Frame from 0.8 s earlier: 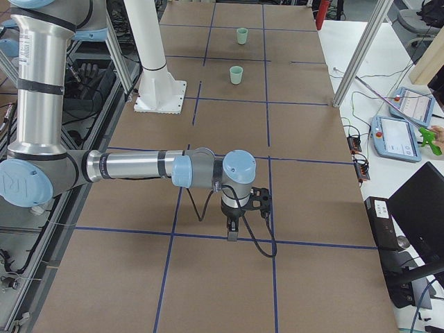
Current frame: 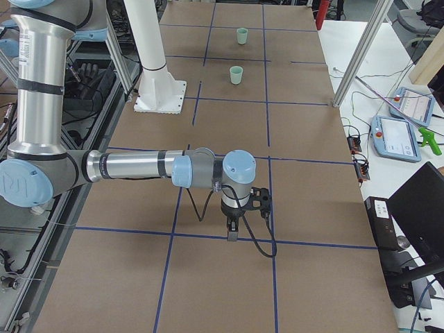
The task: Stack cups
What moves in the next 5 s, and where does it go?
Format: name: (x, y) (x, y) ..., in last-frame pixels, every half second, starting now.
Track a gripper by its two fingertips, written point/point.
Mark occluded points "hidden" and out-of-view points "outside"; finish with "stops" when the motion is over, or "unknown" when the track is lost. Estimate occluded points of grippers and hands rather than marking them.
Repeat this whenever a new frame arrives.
mint green cup: (242, 36) (242, 36) (242, 36) (242, 36) (243, 35) (245, 39) (247, 46) (245, 52) (240, 59) (236, 65) (235, 68)
right gripper: outside (245, 15)/(245, 13) (244, 20)/(244, 19) (242, 29)/(242, 27) (242, 30)/(242, 29) (244, 33)/(244, 32) (246, 40)/(246, 39) (243, 46)/(243, 45) (239, 52)/(239, 51) (235, 58)/(235, 56) (238, 51)/(238, 49)

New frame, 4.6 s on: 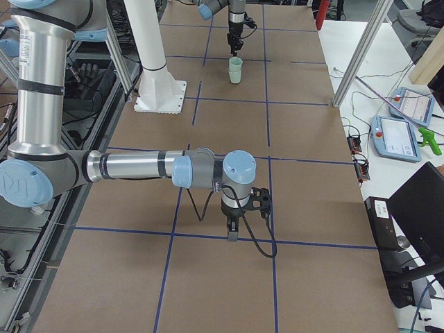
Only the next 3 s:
right gripper: (234, 58)/(234, 57) (239, 50)/(239, 48) (243, 43)/(243, 40) (244, 25)/(244, 22) (242, 9)/(242, 7) outside outside

